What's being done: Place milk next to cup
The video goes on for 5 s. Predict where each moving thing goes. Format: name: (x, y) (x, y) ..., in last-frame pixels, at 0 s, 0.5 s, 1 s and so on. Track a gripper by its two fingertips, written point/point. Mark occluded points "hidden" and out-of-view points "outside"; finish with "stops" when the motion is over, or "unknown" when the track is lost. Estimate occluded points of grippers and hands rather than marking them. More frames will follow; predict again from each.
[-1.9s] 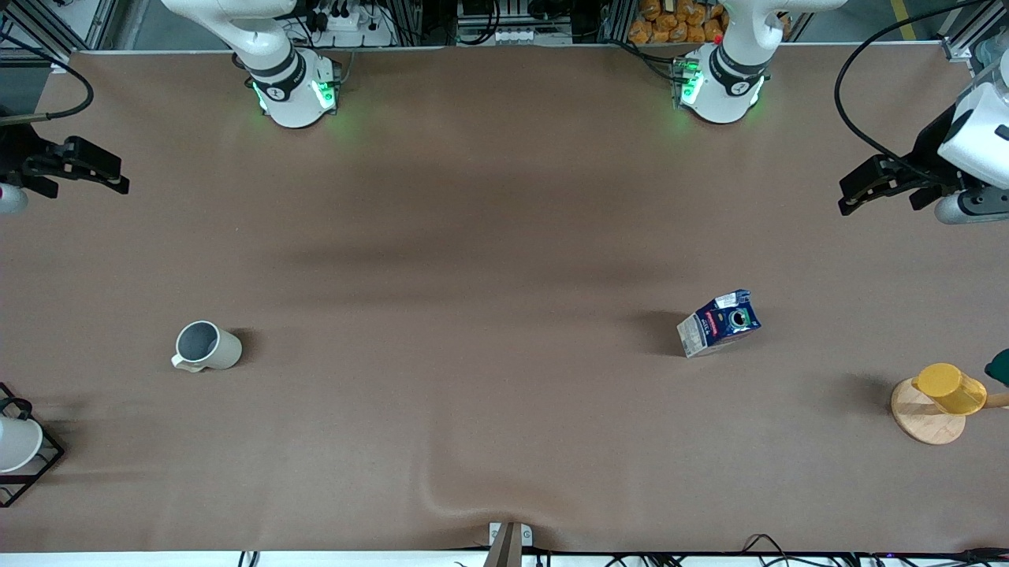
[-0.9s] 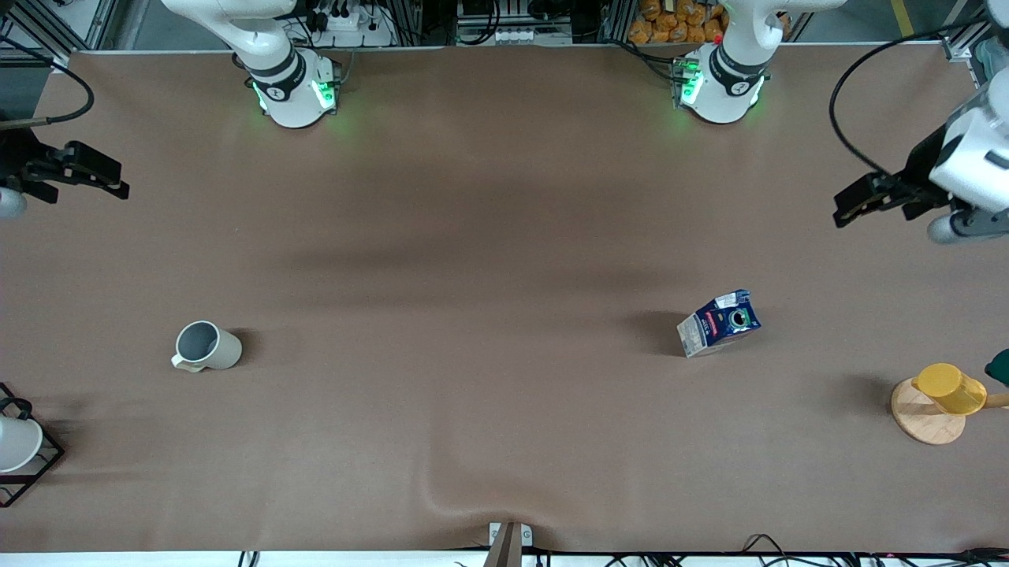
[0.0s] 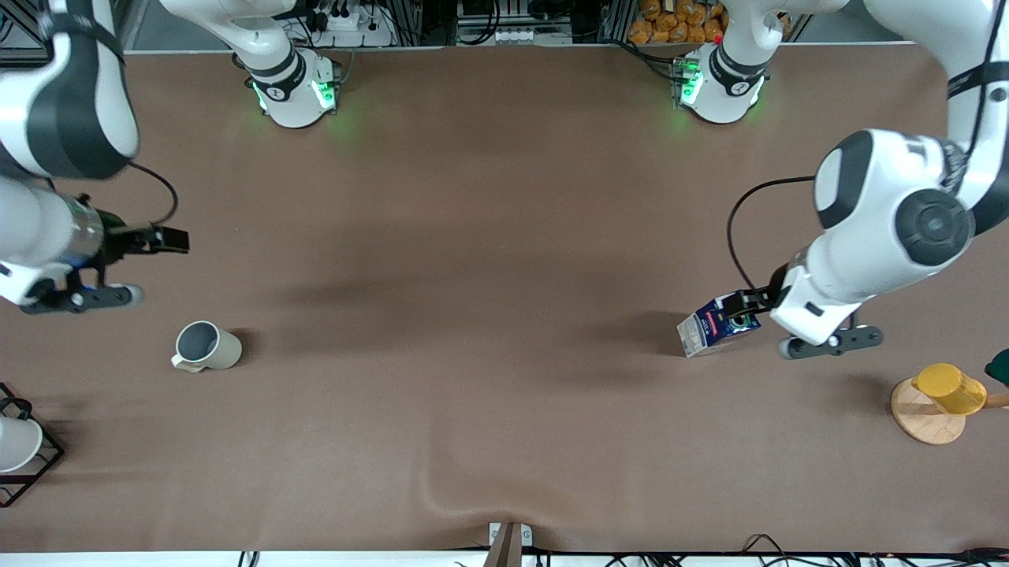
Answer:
grey mug: (207, 346) (207, 346) (207, 346) (207, 346) (207, 346) (212, 346) (242, 343) (319, 333) (387, 323) (451, 313) hidden
robot's left gripper: (732, 313)/(783, 305) (717, 316)/(765, 306) (717, 313)/(765, 303) (715, 316)/(763, 306) (714, 322)/(760, 313) (716, 325)/(754, 316) (715, 324)/(744, 317) (714, 324)/(741, 317) (713, 318)/(741, 312) (711, 311)/(741, 306) (711, 300)/(742, 295)
robot's right gripper: (124, 252)/(183, 247) (163, 327)/(215, 321) (172, 342)/(219, 339) (195, 340)/(239, 338) (210, 338)/(235, 338) (223, 338)/(225, 338) (258, 333)/(260, 332) (328, 318)/(330, 317) (401, 308)/(404, 308) (461, 313)/(464, 313) (482, 296)/(485, 296)

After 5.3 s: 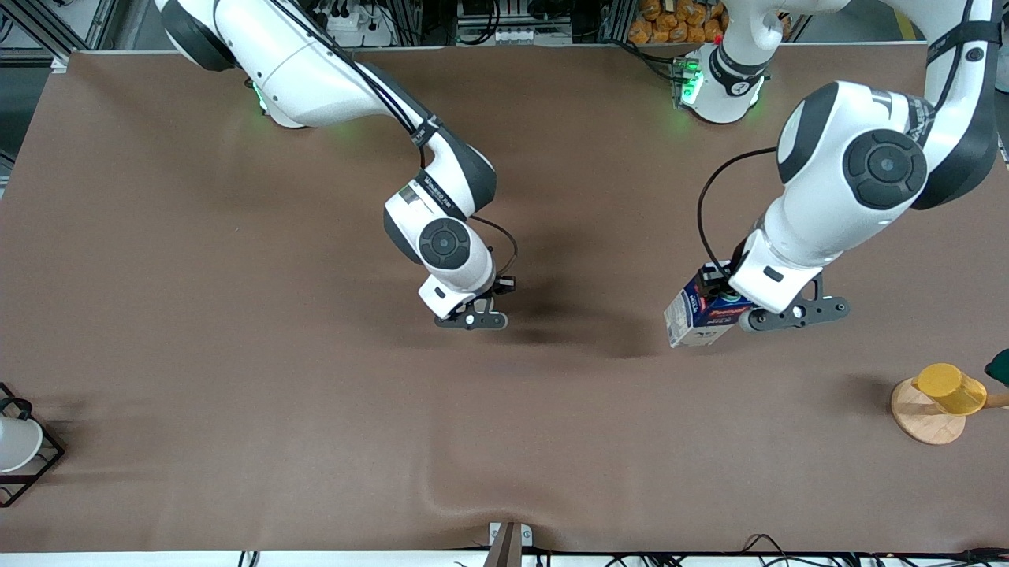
blue and white milk carton: (706, 307) (669, 278) (620, 244) (563, 236) (516, 237) (495, 239) (487, 242) (481, 245) (475, 247) stops
robot's left gripper: (706, 296)/(738, 291) (669, 267)/(700, 262) (618, 232)/(649, 228) (553, 217)/(583, 213) (504, 220)/(533, 218) (483, 220)/(511, 220) (469, 220)/(496, 220) (470, 234)/(497, 233) (462, 236)/(496, 236) (451, 238)/(498, 237) (498, 255)/(551, 249)
robot's right gripper: (486, 291)/(489, 291) (473, 295)/(502, 295) (453, 288)/(500, 289) (337, 300)/(389, 303) (193, 291)/(247, 286) (117, 207)/(179, 205) (57, 180)/(119, 179) (61, 186)/(123, 184) (53, 185)/(114, 185) (46, 179)/(108, 178) (47, 176)/(109, 175)

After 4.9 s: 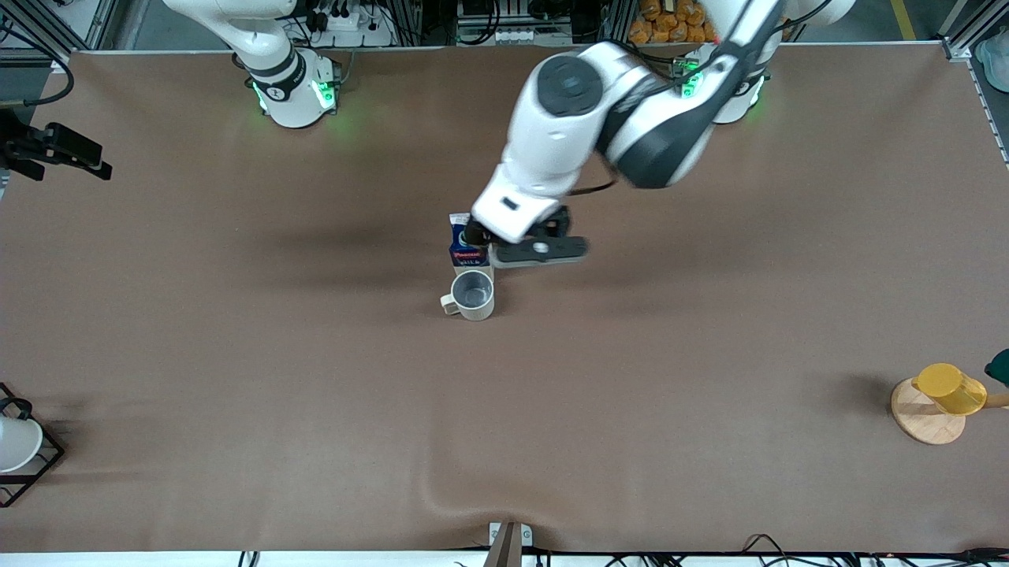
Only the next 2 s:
robot's left gripper: (480, 251)/(533, 247) (641, 266)/(699, 252) (795, 266)/(853, 245) (857, 242)/(922, 229) (883, 213)/(950, 203)

